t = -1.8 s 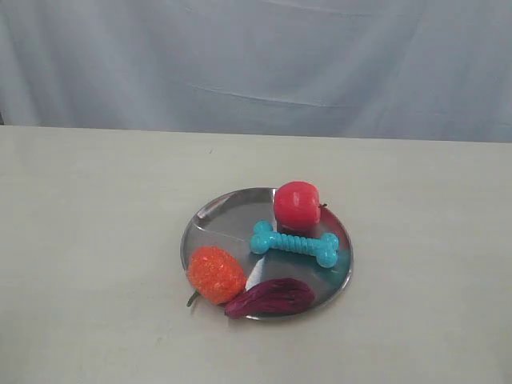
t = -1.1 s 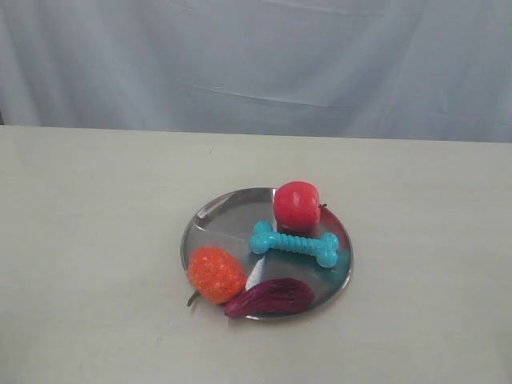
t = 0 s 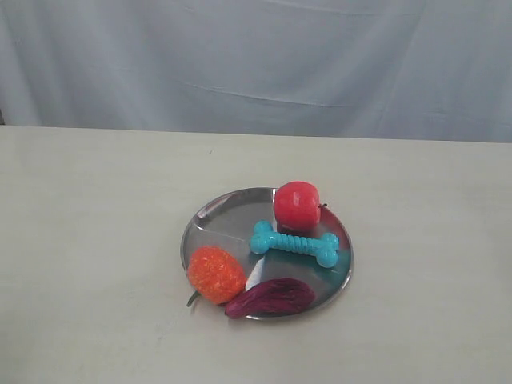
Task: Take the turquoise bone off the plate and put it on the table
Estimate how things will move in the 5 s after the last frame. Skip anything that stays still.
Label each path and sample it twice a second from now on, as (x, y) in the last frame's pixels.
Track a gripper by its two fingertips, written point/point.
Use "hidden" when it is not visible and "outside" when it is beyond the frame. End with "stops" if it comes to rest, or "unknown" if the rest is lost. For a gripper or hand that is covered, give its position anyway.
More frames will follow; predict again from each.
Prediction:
turquoise toy bone: (294, 244) (294, 244) (294, 244) (294, 244) (294, 244) (293, 242) (284, 236) (278, 232) stops
round metal plate: (266, 253) (266, 253) (266, 253) (266, 253) (266, 253) (265, 252) (257, 248) (252, 246) stops
red apple: (297, 206) (297, 206) (297, 206) (297, 206) (297, 206) (296, 205) (280, 196) (271, 191) stops
purple sweet potato: (271, 298) (271, 298) (271, 298) (271, 298) (271, 298) (274, 295) (277, 289) (278, 286) stops
robot's right gripper: outside (470, 27)/(470, 27) (384, 108)/(384, 108) (324, 235)/(342, 223) (298, 251)/(317, 237) (290, 259)/(308, 241) (280, 253)/(295, 226) (278, 252)/(292, 224) (271, 235)/(286, 208) (269, 247)/(283, 220) (271, 244)/(281, 225)

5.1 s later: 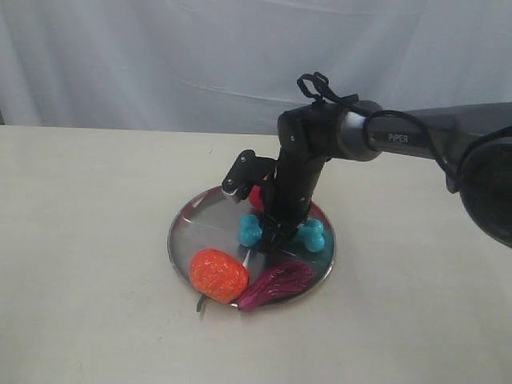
turquoise toy bone: (282, 233) (333, 156) (376, 134) (386, 198) (370, 238) stops
robot's right gripper: (274, 246)/(283, 227) (276, 155)/(291, 143) (383, 111)/(406, 107) (370, 204)/(391, 202) (361, 236)/(380, 234) (360, 237)/(391, 232) (413, 127)/(413, 127) outside stops

